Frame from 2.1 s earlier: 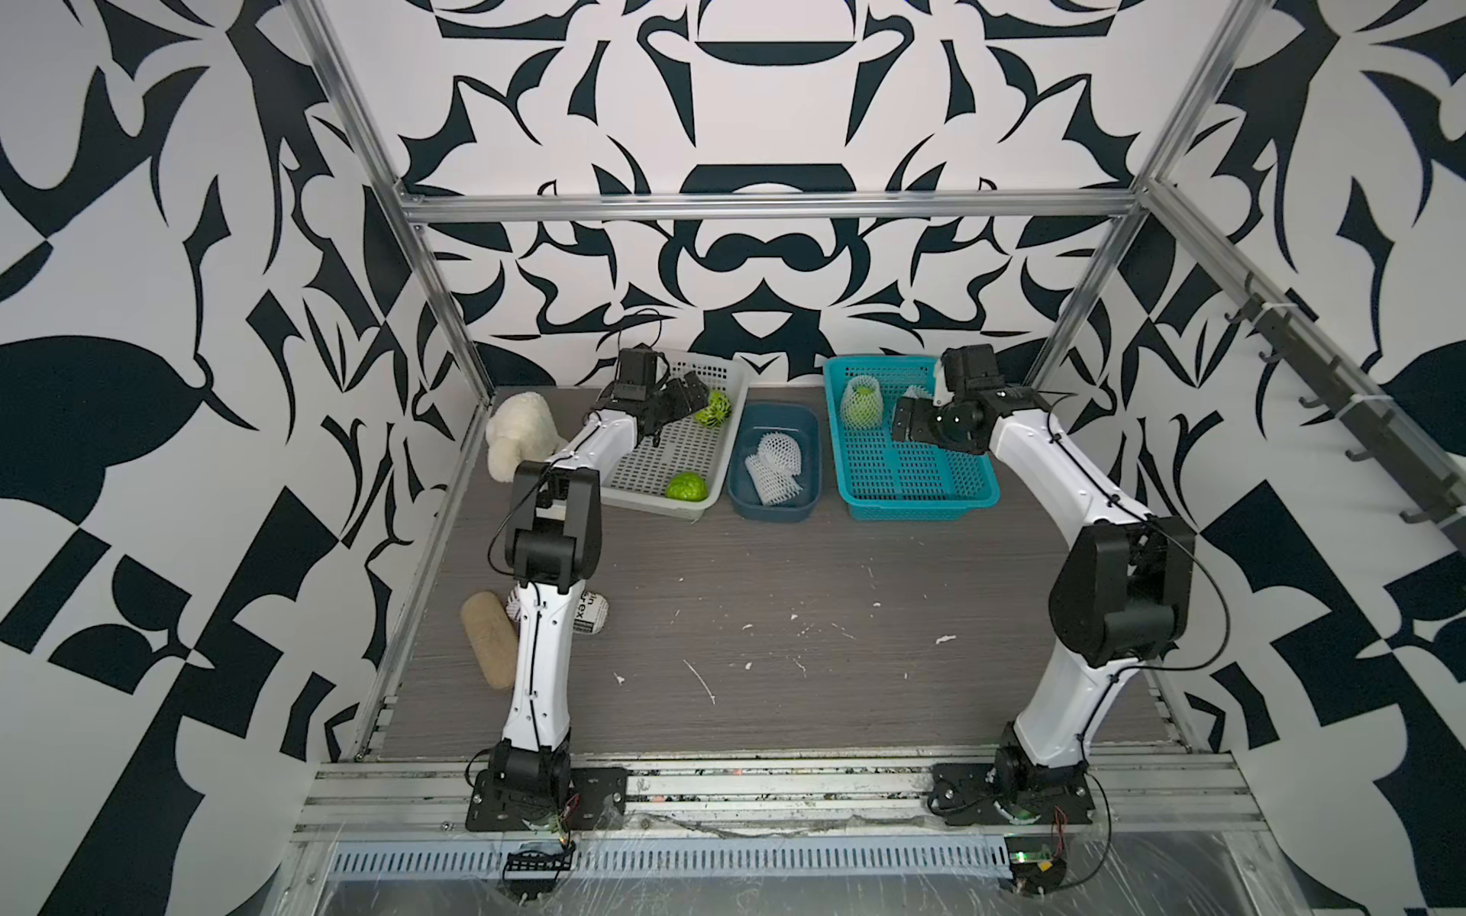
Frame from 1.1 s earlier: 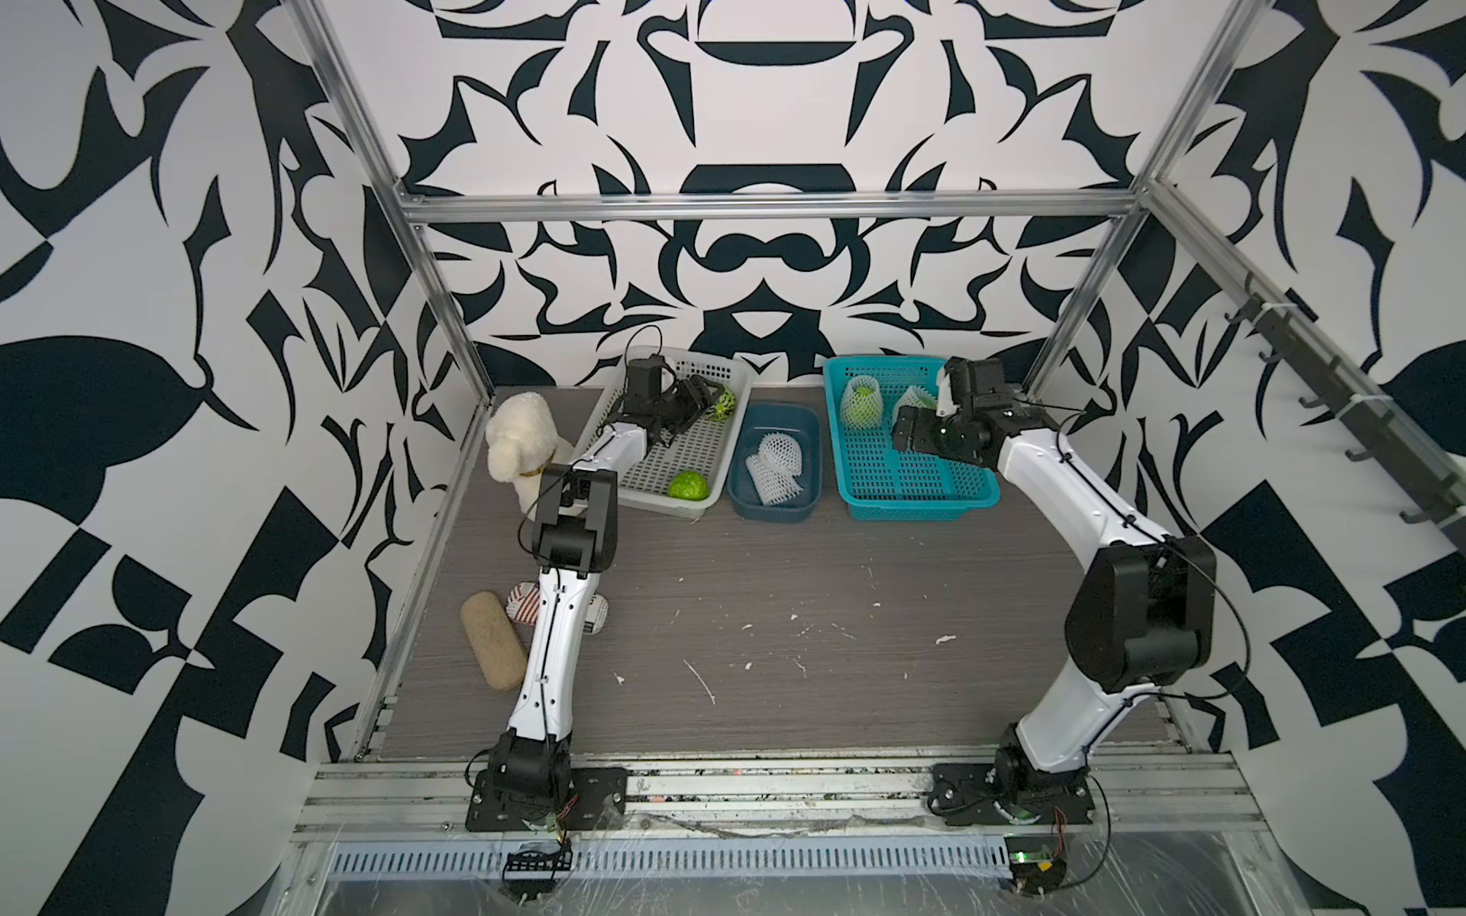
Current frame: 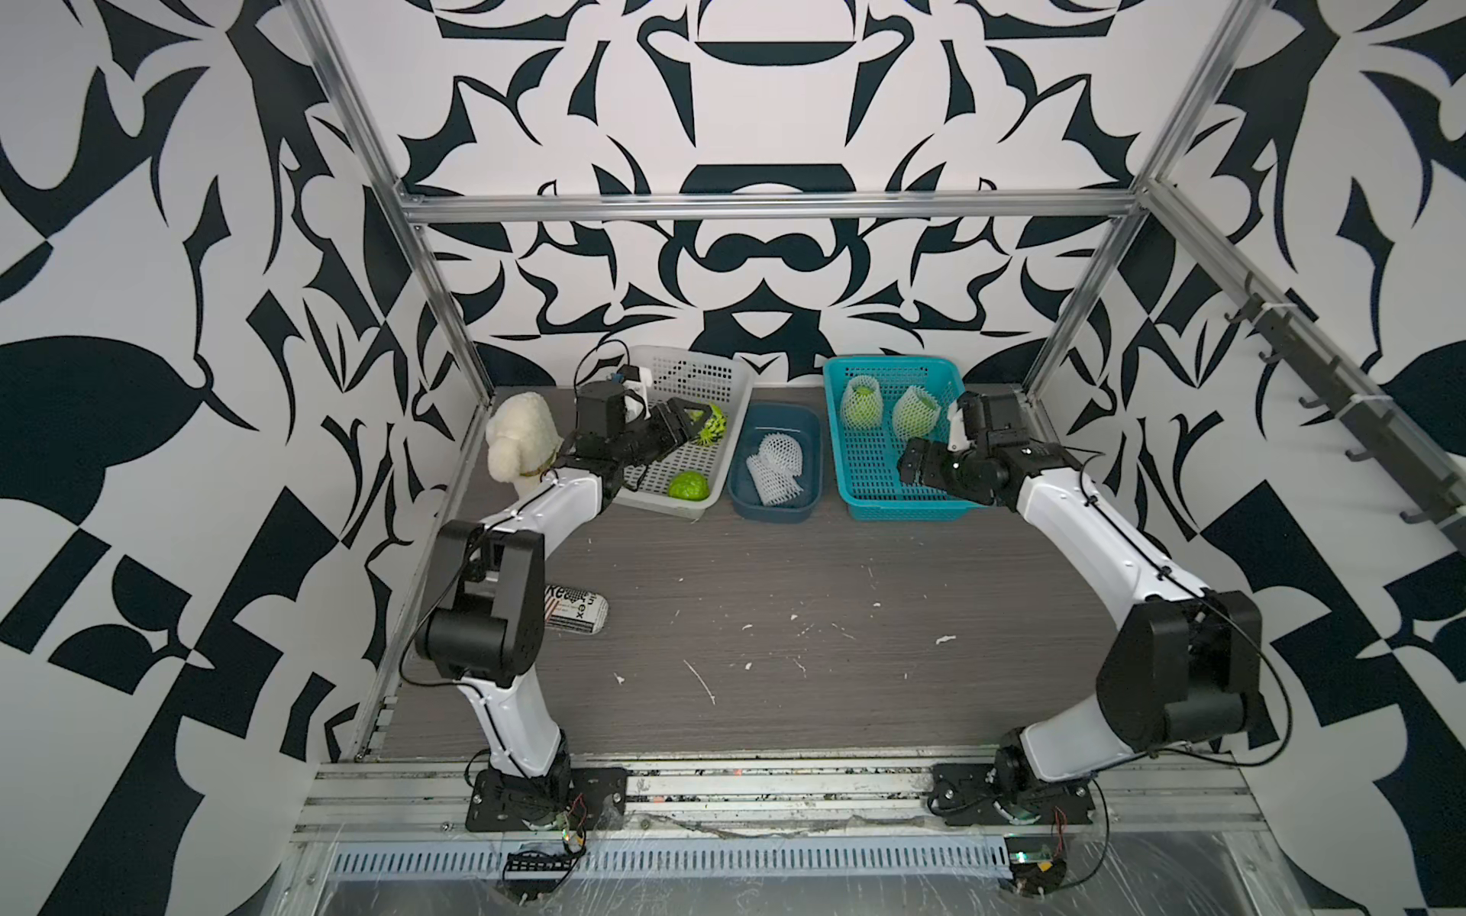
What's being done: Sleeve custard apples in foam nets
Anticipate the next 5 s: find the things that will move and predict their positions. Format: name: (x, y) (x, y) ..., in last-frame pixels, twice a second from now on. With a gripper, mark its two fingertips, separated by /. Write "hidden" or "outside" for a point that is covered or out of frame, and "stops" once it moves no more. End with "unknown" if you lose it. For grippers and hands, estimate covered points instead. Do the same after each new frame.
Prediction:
green custard apple: (708, 424) (775, 532) (786, 594) stops
white foam net: (781, 456) (781, 456) (781, 456) (781, 456) (781, 456) (781, 456) (782, 446) (783, 448) (801, 480) (796, 487) (788, 480)
robot's left gripper: (690, 426)/(712, 411) (762, 541)/(793, 541) (755, 591)/(793, 594) (742, 587)/(795, 589) (678, 533)/(730, 523) (657, 528)/(707, 514) (663, 528)/(710, 517) (688, 509)/(733, 503) (711, 497)/(751, 495) (766, 501)/(808, 512) (777, 493)/(807, 501)
robot's right gripper: (900, 461)/(952, 477) (900, 497)/(950, 519) (900, 496)/(949, 518) (871, 503)/(923, 516) (781, 462)/(821, 462) (750, 444)/(785, 444) (773, 436)/(773, 436) (786, 432)/(786, 432) (808, 459)/(808, 459) (803, 478)/(803, 478) (798, 471)/(798, 471)

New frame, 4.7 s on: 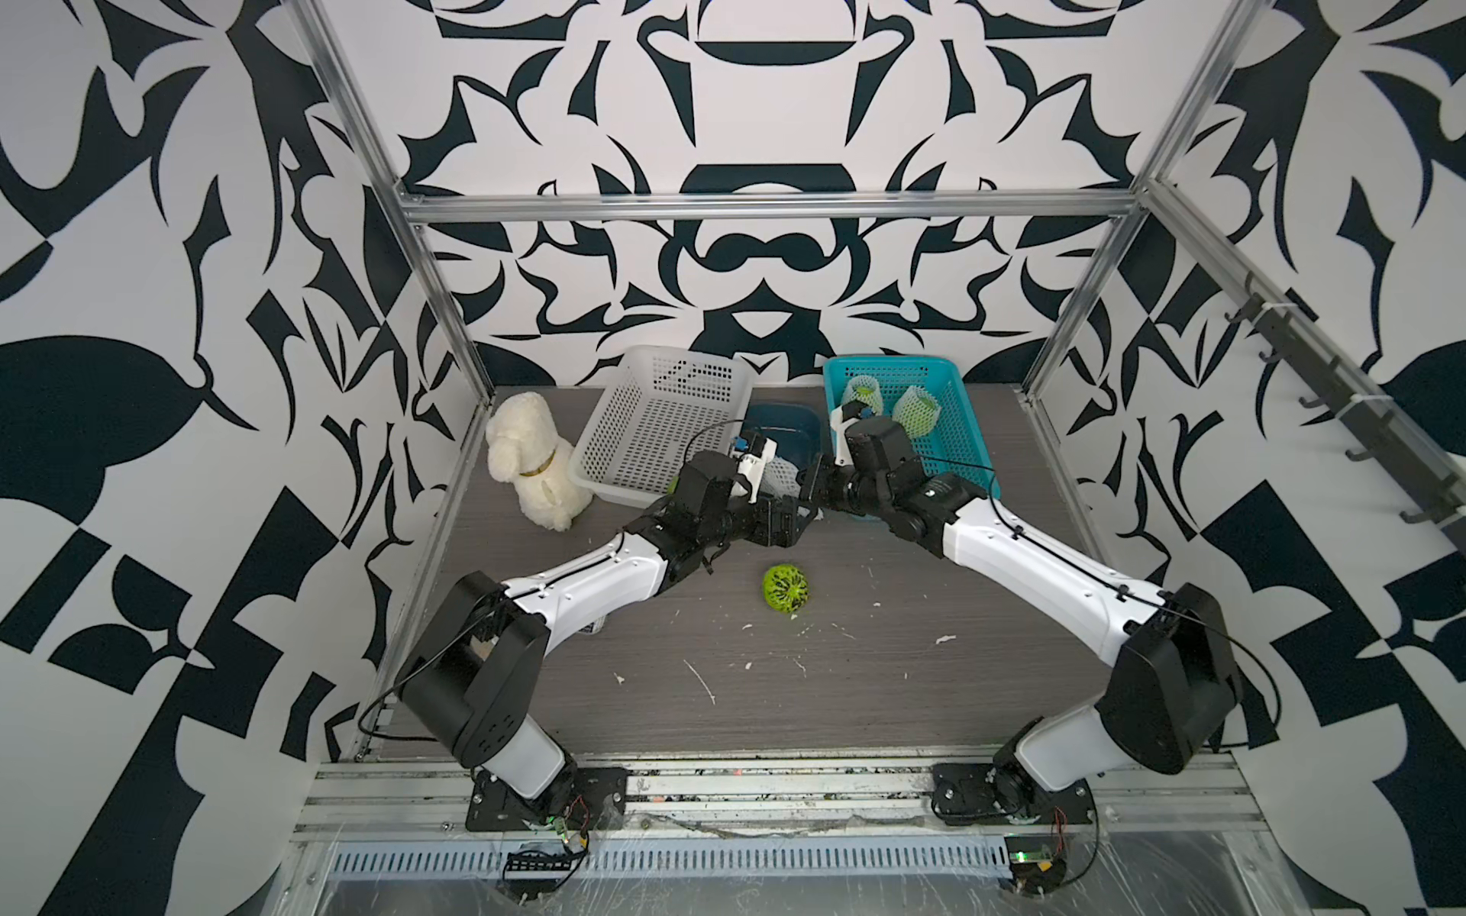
robot's left gripper: (773, 498)/(816, 509) (782, 495)/(800, 499) (785, 496)/(787, 496) (771, 498)/(772, 498) (773, 507)/(775, 507) stops
robot's right gripper: (797, 474)/(797, 474) (797, 471)/(797, 471) (790, 468)/(806, 472) (793, 484)/(816, 481) (781, 513)/(801, 506) (785, 517)/(793, 514) (788, 512)/(788, 512) (809, 507)/(809, 507) (790, 504)/(809, 507) (768, 516)/(804, 509) (774, 514)/(804, 507)

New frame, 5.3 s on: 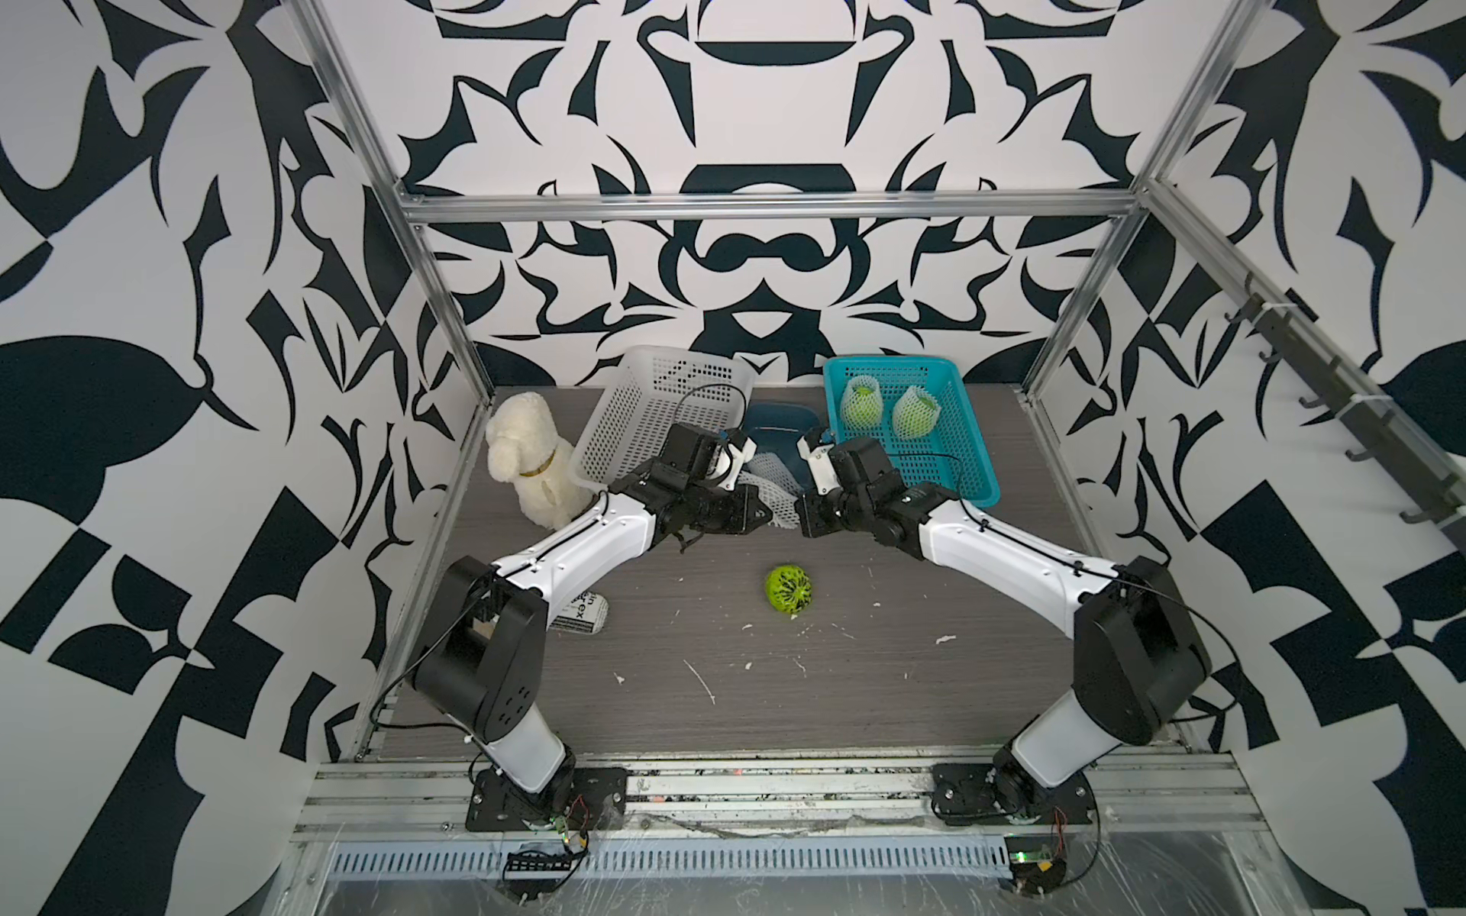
white foam net: (774, 502) (770, 498) (771, 497) (789, 509) (807, 522) (816, 529) (812, 528) (810, 527) (819, 527) (810, 536) (790, 551)
robot's left gripper: (769, 516)/(771, 516) (754, 520)/(757, 520) (751, 516)/(754, 516) (778, 530)/(780, 531) (801, 543)/(802, 544) (803, 544)/(804, 545) (796, 543)/(797, 544) (786, 538)/(787, 539) (760, 534)/(782, 544) (696, 541)/(725, 541) (696, 551)/(719, 548)
robot's right gripper: (791, 504)/(794, 504) (809, 491)/(809, 491) (789, 509)/(813, 505) (817, 470)/(844, 468) (803, 485)/(821, 485) (805, 478)/(825, 478) (803, 491)/(817, 493) (812, 491)/(819, 492) (821, 494)/(821, 494) (802, 507)/(802, 507) (781, 532)/(781, 532)

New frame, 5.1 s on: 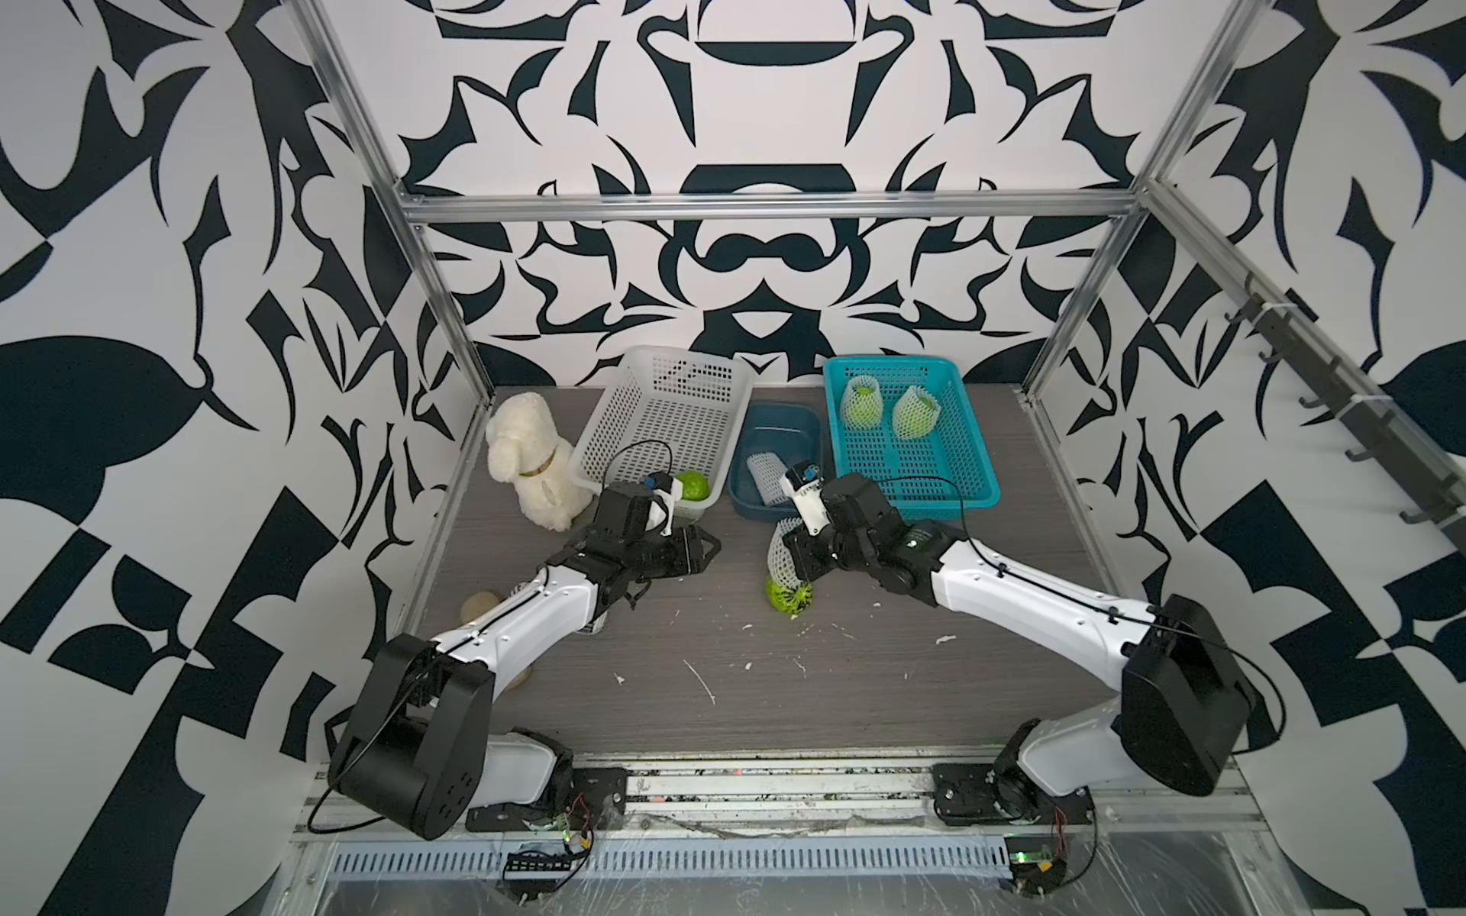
white foam net: (786, 554) (794, 566) (792, 574) (783, 579) stops
robot's left gripper: (697, 548)/(719, 545) (703, 544)/(725, 541) (706, 543)/(726, 540) (707, 542)/(728, 539) (707, 543)/(729, 539) (707, 544)/(730, 540) (735, 558)/(758, 556) (749, 543)/(773, 541) (758, 560)/(781, 559) (755, 571)/(778, 570) (735, 554)/(760, 552)
robot's right gripper: (779, 539)/(779, 539) (799, 559)/(799, 559) (793, 562)/(793, 562) (771, 546)/(772, 546) (771, 560)/(771, 560) (755, 574)/(756, 574) (753, 573)/(771, 560) (765, 581)/(777, 573) (765, 574)/(787, 561) (786, 555)/(799, 549) (772, 564)/(772, 564)

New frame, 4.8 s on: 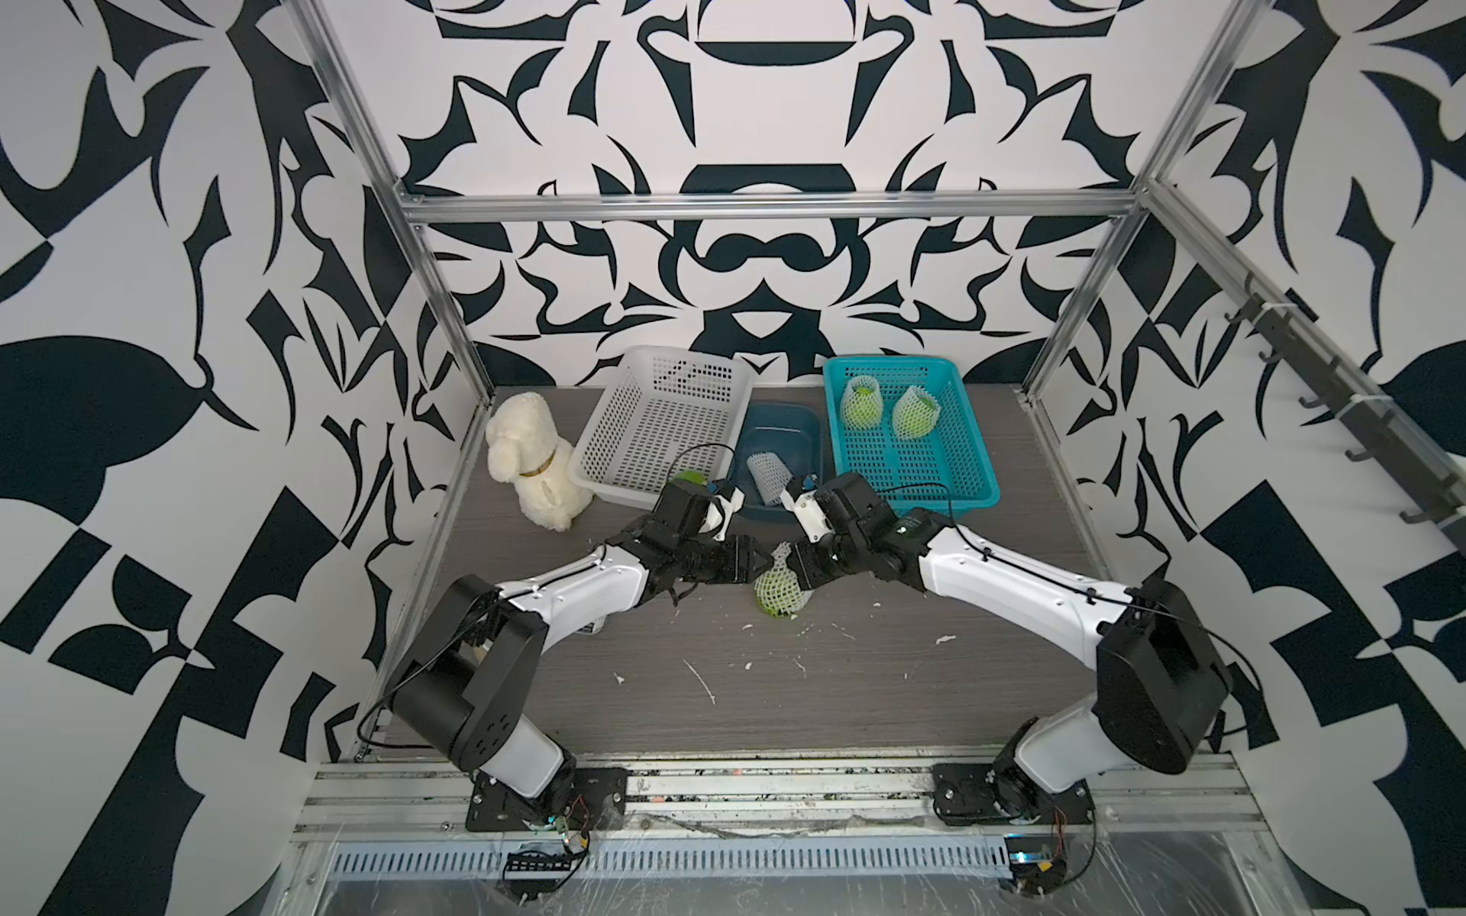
robot's left gripper: (749, 564)/(773, 563) (711, 550)/(740, 546) (741, 565)/(769, 565) (741, 576)/(769, 575) (743, 576)/(770, 574) (744, 576)/(770, 574) (728, 565)/(765, 563) (741, 559)/(780, 561) (748, 558)/(787, 563) (753, 561)/(791, 567) (733, 570)/(767, 575)
robot's right gripper: (782, 562)/(782, 562) (768, 584)/(768, 584) (770, 584)/(771, 583) (763, 584)/(772, 580) (760, 575)/(782, 563) (795, 560)/(810, 555) (791, 566)/(791, 566) stops

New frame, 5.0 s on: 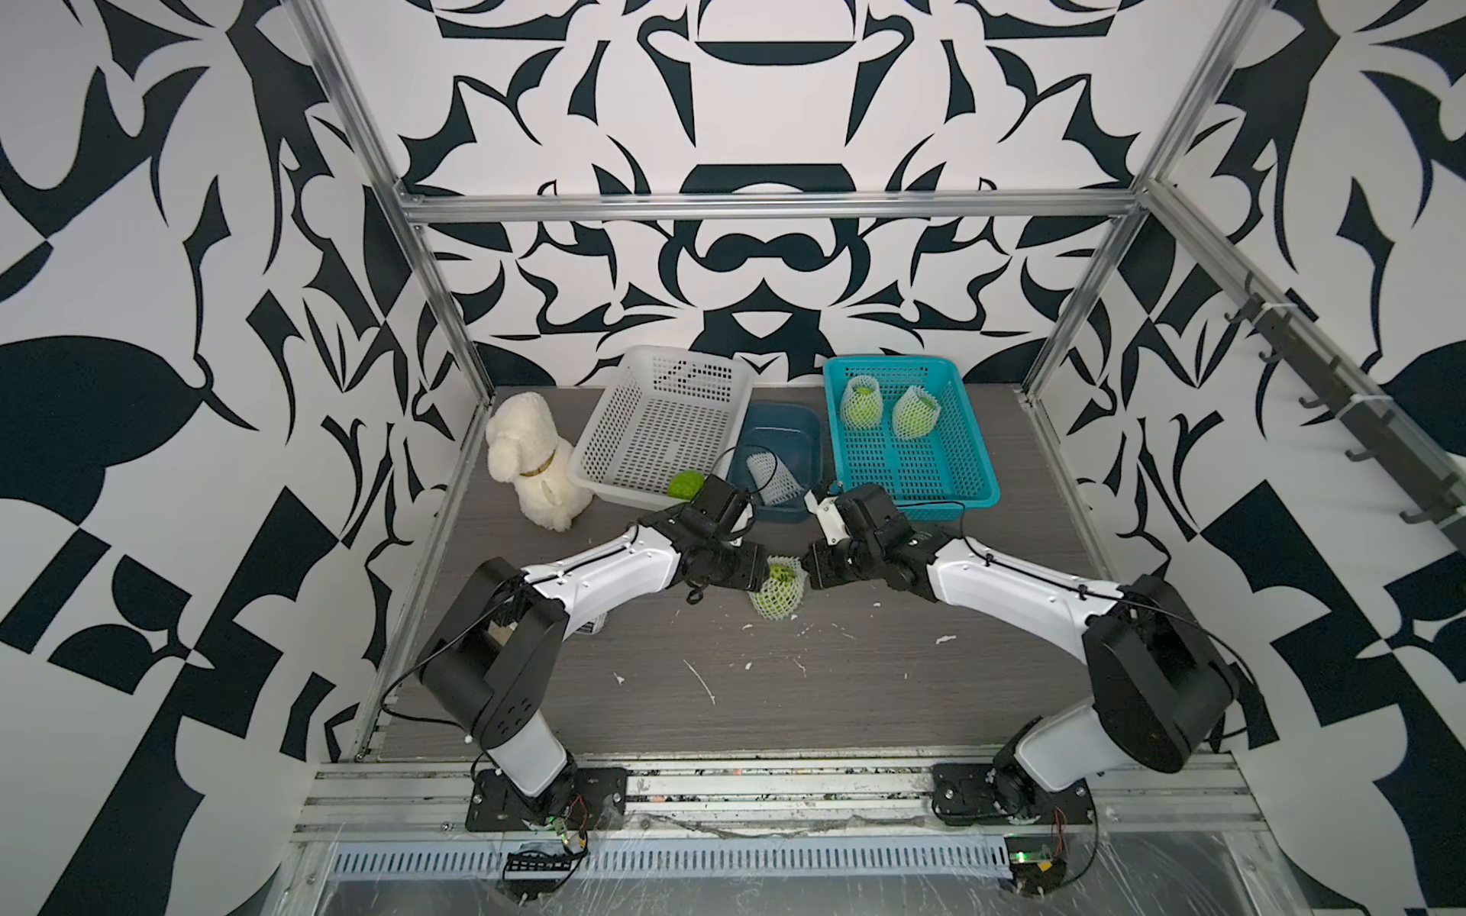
robot's left gripper: (733, 570)/(767, 575) (727, 568)/(766, 571) (688, 552)/(726, 542) stops
robot's right gripper: (797, 563)/(797, 563) (775, 572)/(819, 561) (751, 597)/(797, 576) (744, 593)/(788, 574) (745, 596)/(794, 575) (742, 591)/(790, 570) (740, 594)/(784, 574) (740, 583)/(791, 564) (736, 593)/(787, 586) (727, 584)/(776, 577) (728, 579)/(781, 568)

